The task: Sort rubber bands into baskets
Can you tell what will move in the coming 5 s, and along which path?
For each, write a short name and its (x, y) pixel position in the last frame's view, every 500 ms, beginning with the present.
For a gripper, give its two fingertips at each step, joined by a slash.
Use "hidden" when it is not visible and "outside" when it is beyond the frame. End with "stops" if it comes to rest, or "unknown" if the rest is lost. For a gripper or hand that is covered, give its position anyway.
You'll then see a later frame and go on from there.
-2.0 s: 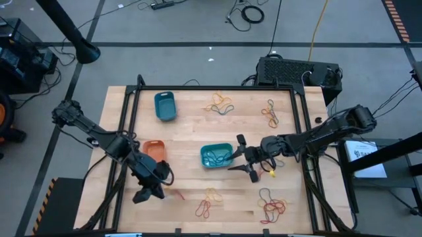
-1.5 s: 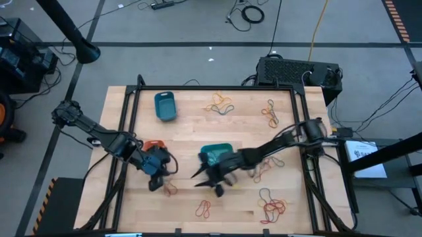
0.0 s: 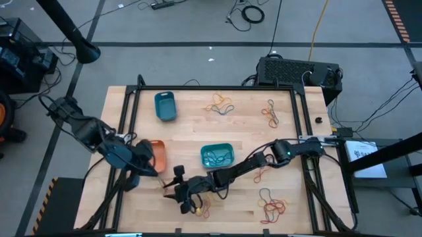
gray rubber band: (162, 182) (158, 181) (159, 181) (160, 180) (160, 180) (161, 182) (162, 183) (165, 186) (168, 189) stops
robot's left gripper: (158, 174)/(158, 175) (157, 169)/(157, 170) (149, 180)/(149, 180) (149, 181)/(149, 182) (149, 183)/(149, 184) (149, 183)/(149, 184) (152, 180)/(152, 181) (156, 179)/(155, 182) (166, 182)/(163, 192) (166, 185)/(165, 190) (166, 183)/(166, 183)
robot's right gripper: (164, 195)/(162, 187) (163, 195)/(162, 187) (167, 189)/(167, 182) (170, 184)/(171, 177) (171, 181)/(171, 177) (171, 183)/(171, 179) (170, 180)/(170, 180) (167, 184)/(167, 184) (168, 185)/(168, 185) stops

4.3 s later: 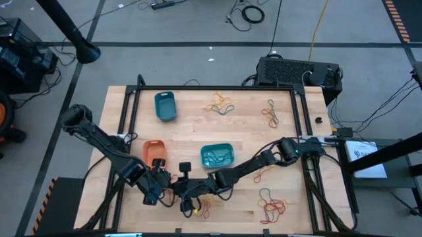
gray rubber band: (168, 190) (169, 189) (167, 183) (162, 177) (163, 184) (166, 189) (167, 189) (165, 181) (156, 172) (148, 174) hidden
red rubber band: (173, 188) (174, 187) (172, 182) (165, 176) (167, 186) (168, 195) (172, 196) (178, 185) (184, 168) (190, 172) (164, 194)
yellow rubber band: (168, 193) (168, 192) (167, 188) (163, 184) stops
robot's left gripper: (167, 181)/(165, 190) (167, 186)/(167, 186) (163, 180)/(163, 180) (160, 171)/(160, 172) (160, 181)/(160, 182) (163, 185)/(163, 185) (164, 189)/(164, 189) (147, 174)/(147, 174) (137, 173)/(137, 173) (144, 166)/(144, 166) (149, 159)/(149, 159)
robot's right gripper: (168, 185)/(168, 185) (169, 186)/(169, 184) (176, 188)/(176, 180) (195, 193)/(195, 183) (178, 197)/(177, 187) (171, 194)/(170, 184) (173, 193)/(172, 190) (180, 184)/(180, 183) (200, 159)/(200, 159) (196, 166)/(196, 166) (163, 187)/(163, 187)

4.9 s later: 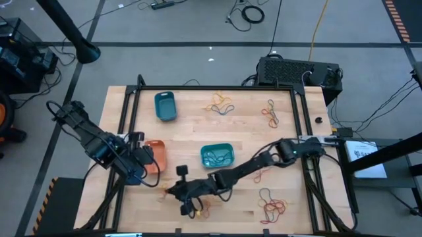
gray rubber band: hidden hidden hidden hidden (220, 161) (219, 152) (218, 152) (218, 155) stops
red rubber band: (164, 196) (165, 187) (167, 184) stops
robot's left gripper: (149, 160)/(149, 160) (151, 158)/(151, 158) (152, 158)/(152, 158) (171, 157)/(171, 157) (202, 154)/(201, 155) (214, 142)/(214, 142) (220, 146)/(220, 146) (218, 146)/(218, 146) (217, 149)/(218, 152) (226, 148)/(227, 152) (256, 160)/(256, 165)
robot's right gripper: (165, 189)/(165, 189) (161, 187)/(161, 186) (164, 188)/(164, 181) (208, 156)/(210, 150) (249, 138)/(249, 138) (253, 137)/(253, 137) (250, 146)/(250, 146) (249, 150)/(249, 150) (253, 154)/(253, 154) (260, 158)/(260, 158) (271, 161)/(271, 161)

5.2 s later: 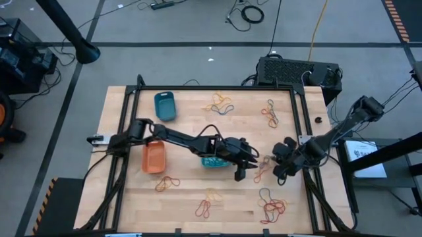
gray rubber band: (272, 161) (272, 161) (270, 160) (268, 160) (266, 159) (265, 160) (262, 160) (256, 163) (249, 171) (246, 174) (240, 170)
robot's left gripper: (258, 162)/(258, 167) (257, 161)/(256, 166) (252, 163)/(252, 168) (251, 163)/(251, 168) (249, 165)/(249, 170) (247, 167)/(247, 172) (243, 166)/(243, 170) (239, 165)/(239, 170) (248, 164)/(247, 170) (250, 166)/(249, 171) (247, 170)/(247, 170)
robot's right gripper: (272, 159)/(272, 159) (274, 159)/(275, 155) (272, 164)/(275, 158) (271, 167)/(273, 161) (273, 161)/(276, 155) (272, 164)/(275, 158) (272, 159)/(272, 158) (258, 156)/(258, 156) (251, 167)/(251, 167) stops

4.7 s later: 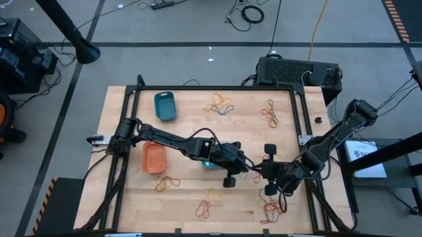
gray rubber band: (245, 174) (236, 168) (226, 161) (222, 159) hidden hidden (217, 157) stops
robot's left gripper: (248, 169)/(248, 170) (241, 163)/(241, 163) (228, 149)/(228, 150) (226, 151)/(226, 151) (225, 157)/(225, 158) (216, 156)/(216, 158) (214, 153)/(214, 155) (211, 149)/(211, 156) (193, 145)/(194, 153) (204, 161)/(204, 170) (216, 167)/(216, 176)
robot's right gripper: (251, 168)/(251, 168) (254, 165)/(254, 160) (255, 173)/(256, 166) (260, 183)/(259, 175) (262, 186)/(261, 179) (263, 187)/(261, 179) (262, 187)/(261, 179) (262, 187)/(261, 179) (258, 192)/(257, 184) (262, 214)/(261, 206) (268, 201)/(272, 195)

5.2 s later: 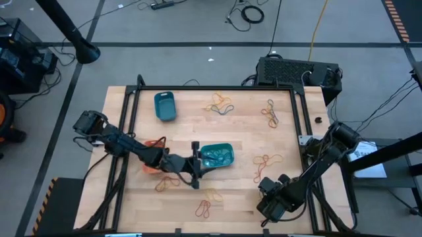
gray rubber band: (266, 199) (266, 199) (262, 196) (255, 193) (247, 189) (240, 179) (239, 178) (236, 173) (222, 159) stops
red rubber band: hidden hidden (272, 210) (268, 208) (264, 205) stops
robot's left gripper: (216, 160)/(216, 169) (216, 154)/(216, 163) (216, 159)/(215, 168) (217, 162)/(217, 170) (223, 173)/(222, 182) (234, 170)/(234, 179) (235, 171)/(235, 177) (235, 171)/(235, 171) (217, 149)/(217, 149) (217, 151)/(217, 151) (220, 154)/(220, 154)
robot's right gripper: (267, 198)/(271, 193) (269, 197)/(273, 192) (269, 187)/(269, 186) (257, 176)/(257, 176) (247, 179)/(247, 179) (240, 170)/(240, 170) (238, 168)/(238, 168) (240, 168)/(240, 168) (243, 168)/(244, 164) stops

